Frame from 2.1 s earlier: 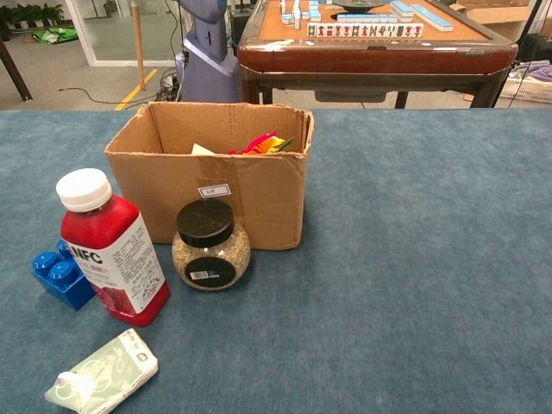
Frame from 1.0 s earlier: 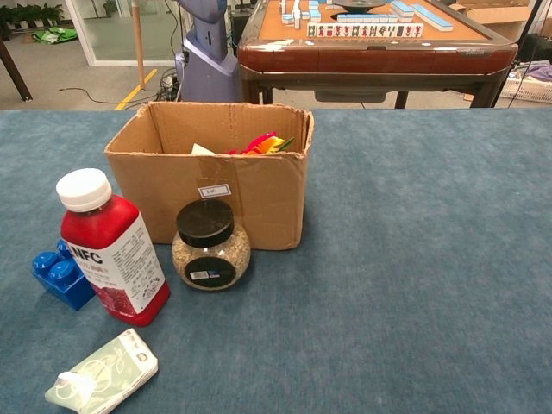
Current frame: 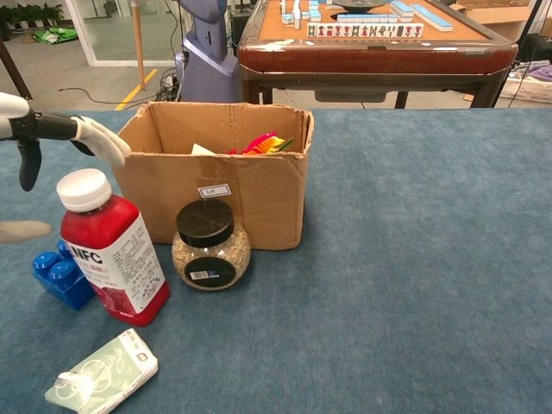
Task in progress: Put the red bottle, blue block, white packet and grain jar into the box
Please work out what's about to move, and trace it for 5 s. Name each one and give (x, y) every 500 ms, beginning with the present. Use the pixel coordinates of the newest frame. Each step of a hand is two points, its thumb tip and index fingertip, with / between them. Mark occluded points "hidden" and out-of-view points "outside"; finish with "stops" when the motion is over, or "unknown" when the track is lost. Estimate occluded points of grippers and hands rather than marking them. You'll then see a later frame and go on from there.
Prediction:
red juice bottle: (114, 250) (114, 250) (115, 251) (114, 251) (101, 238) (57, 195) (14, 130) (22, 47) (109, 41) (144, 75) (150, 110)
left robot hand: (49, 228)/(122, 164) (58, 244)/(133, 183) (68, 252)/(141, 193) (76, 250)/(135, 200) (61, 237)/(119, 188) (24, 192)/(68, 140) (0, 119)/(12, 70) (0, 22)/(22, 0) (49, 15)/(108, 0) (110, 68)/(153, 19) (117, 90)/(154, 23)

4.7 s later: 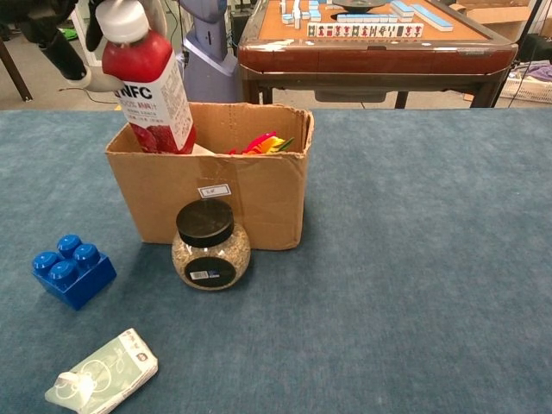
red juice bottle: (151, 87) (149, 126) (147, 149) stops
blue toy block: (74, 272) (74, 272) (74, 272) (74, 272) (74, 272) (74, 272) (74, 272) (70, 276) (60, 287) (46, 276) (9, 165)
left robot hand: (123, 83)/(161, 36) (112, 95)/(149, 14) (75, 114)/(124, 8) (10, 156)/(63, 46) outside (0, 289)/(35, 215) (0, 299)/(69, 220) (13, 310)/(85, 238) (28, 320)/(89, 262) (26, 307)/(74, 253) (5, 199)/(24, 137)

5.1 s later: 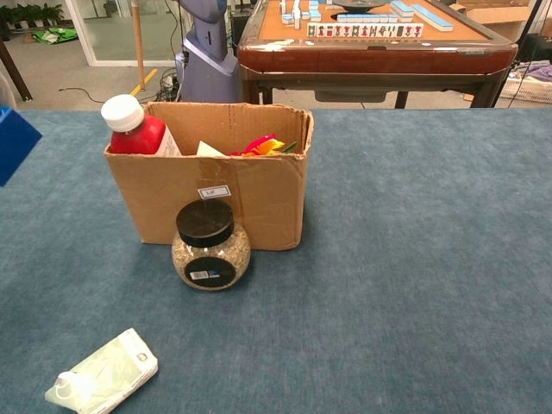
blue toy block: (0, 138) (56, 53) (158, 62) (209, 152) (216, 173) stops
white and green tissue packet: (103, 375) (103, 375) (103, 375) (103, 375) (103, 375) (103, 375) (103, 375) (103, 375) (103, 375) (103, 375) (88, 383)
left robot hand: (0, 173)/(12, 109) (55, 92)/(81, 22) (153, 100)/(185, 26) (166, 108)/(214, 6) (74, 148)/(136, 23) (43, 209)/(115, 113) (7, 341)/(93, 262) (0, 398)/(115, 343) (21, 405)/(138, 350) (33, 410)/(144, 354) (37, 412)/(113, 379)

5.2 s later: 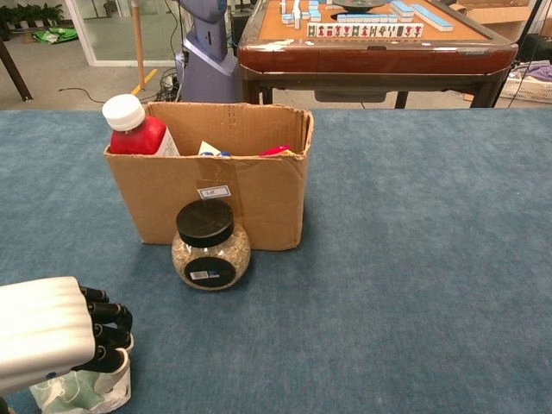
white and green tissue packet: (81, 387) (70, 390) (47, 361) (14, 288) (23, 137) (147, 88) (226, 82) (238, 96) (260, 119) (274, 144) (273, 169)
left robot hand: (39, 412)/(98, 391) (44, 412)/(86, 392) (49, 393)/(46, 366) (16, 320)/(1, 297) (40, 166)/(14, 121) (169, 108)/(149, 64) (247, 100)/(234, 65) (255, 115)/(241, 82) (244, 136)/(291, 72) (217, 143)/(300, 63) (179, 149)/(271, 70)

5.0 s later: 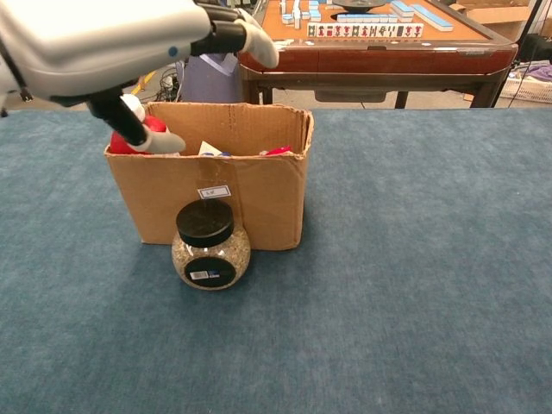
grain jar with black lid: (210, 246) (210, 246) (210, 246) (210, 246) (210, 246) (210, 246) (210, 246) (205, 249) (199, 254) (190, 256) (191, 255)
left robot hand: (183, 145)/(274, 65) (119, 210)/(223, 148) (100, 278)/(203, 244) (135, 272)/(234, 240) (167, 260)/(269, 229) (170, 249)/(265, 223) (171, 252)/(254, 235) (170, 259)/(229, 250) (165, 270)/(214, 261) (151, 272)/(208, 260) (149, 264)/(233, 246)

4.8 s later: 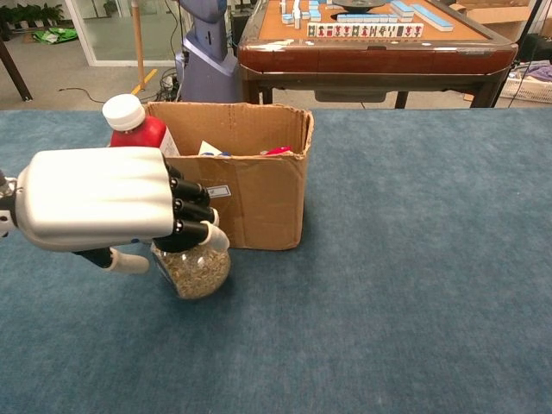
grain jar with black lid: (189, 254) (193, 256) (193, 257) (191, 261) (195, 269) (186, 264) (159, 239) (137, 189) (150, 114) (232, 91) (257, 97)
left robot hand: (147, 266)/(223, 249) (151, 262)/(248, 241) (155, 252)/(244, 229) (153, 258)/(221, 244) (155, 267)/(224, 248) (144, 263)/(216, 241) (112, 239)/(192, 211) (87, 194)/(172, 158) (101, 127)/(185, 78) (186, 105)/(261, 54) (216, 103)/(291, 69)

